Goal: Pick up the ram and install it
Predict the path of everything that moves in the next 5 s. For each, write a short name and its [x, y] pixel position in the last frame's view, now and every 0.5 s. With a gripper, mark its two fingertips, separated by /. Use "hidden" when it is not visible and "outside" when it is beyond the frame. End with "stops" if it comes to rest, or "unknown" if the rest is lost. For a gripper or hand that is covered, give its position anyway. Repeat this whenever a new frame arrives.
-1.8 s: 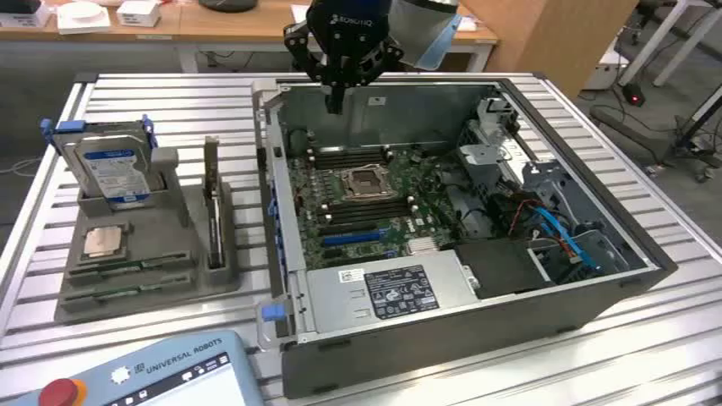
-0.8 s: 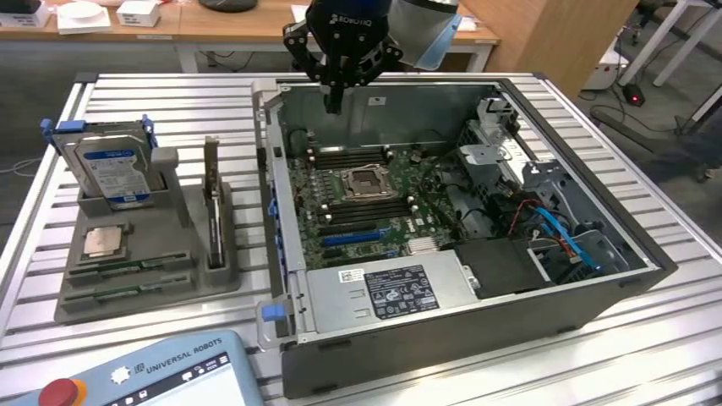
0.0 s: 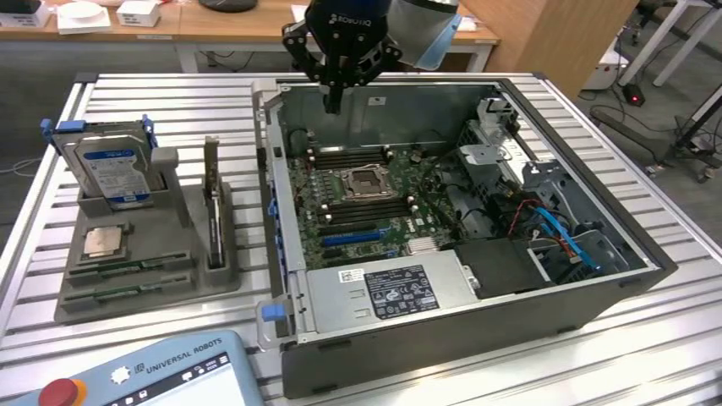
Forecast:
gripper: [332, 109]/[332, 109] [330, 109]/[330, 109] [327, 109]/[327, 109] [325, 109]/[324, 109] [323, 110]/[323, 110] [318, 110]/[318, 110] [313, 110]/[312, 110] [304, 110]/[304, 110] [294, 111]/[294, 111] [285, 111]/[284, 111] [274, 111]/[274, 111]

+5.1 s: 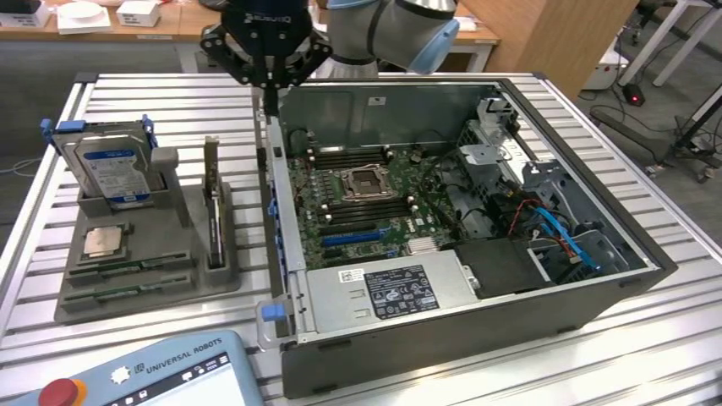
gripper: [272, 111]/[272, 111] [259, 112]/[259, 112] [246, 112]/[246, 112] [233, 113]/[232, 113] [218, 113]/[218, 113] [201, 114]/[201, 114] [181, 114]/[181, 114] [167, 115]/[167, 115] [154, 115]/[154, 115] [140, 116]/[140, 116] [124, 116]/[124, 116]

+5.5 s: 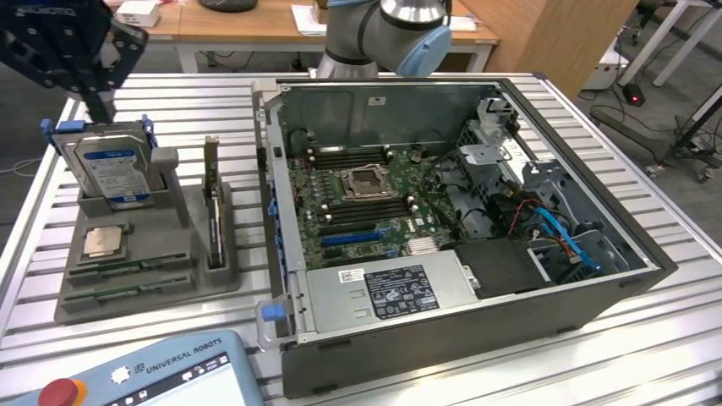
gripper: [109, 117]/[108, 117] [93, 117]/[93, 117] [79, 118]/[79, 118] [71, 118]/[71, 118] [71, 118]/[71, 118] [70, 120]/[70, 120] [69, 123]/[69, 123] stops

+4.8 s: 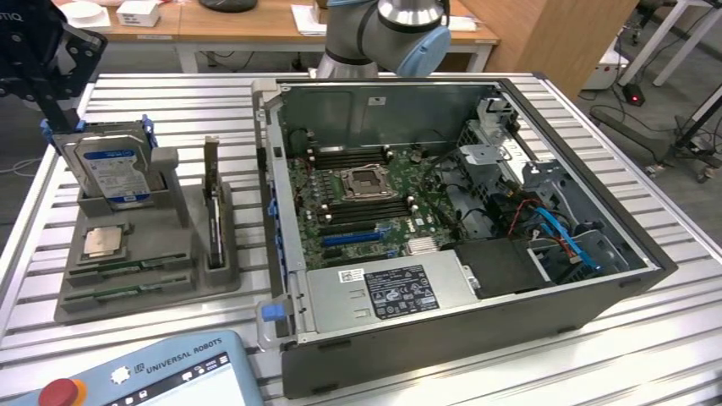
gripper: [68, 126]/[68, 126] [69, 126]/[69, 126] [70, 126]/[70, 126] [78, 125]/[78, 125] [88, 125]/[87, 125] [91, 125]/[91, 125] [91, 126]/[91, 126] [90, 128]/[90, 128] [90, 130]/[90, 130] [90, 130]/[90, 130] [96, 130]/[96, 130]

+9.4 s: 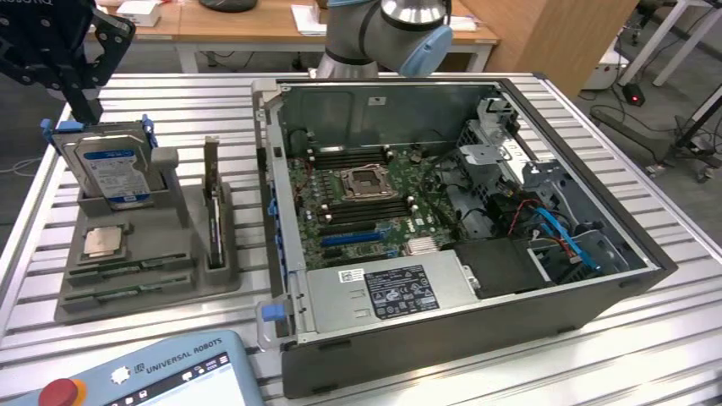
gripper: [92, 116]/[92, 116] [93, 117]/[92, 117] [95, 123]/[95, 123] [98, 131]/[98, 131] [102, 139]/[101, 139] [105, 146]/[105, 146] [108, 153]/[108, 153] [111, 160]/[110, 160] [114, 166]/[113, 166] [116, 172]/[116, 172] [119, 178]/[119, 178]

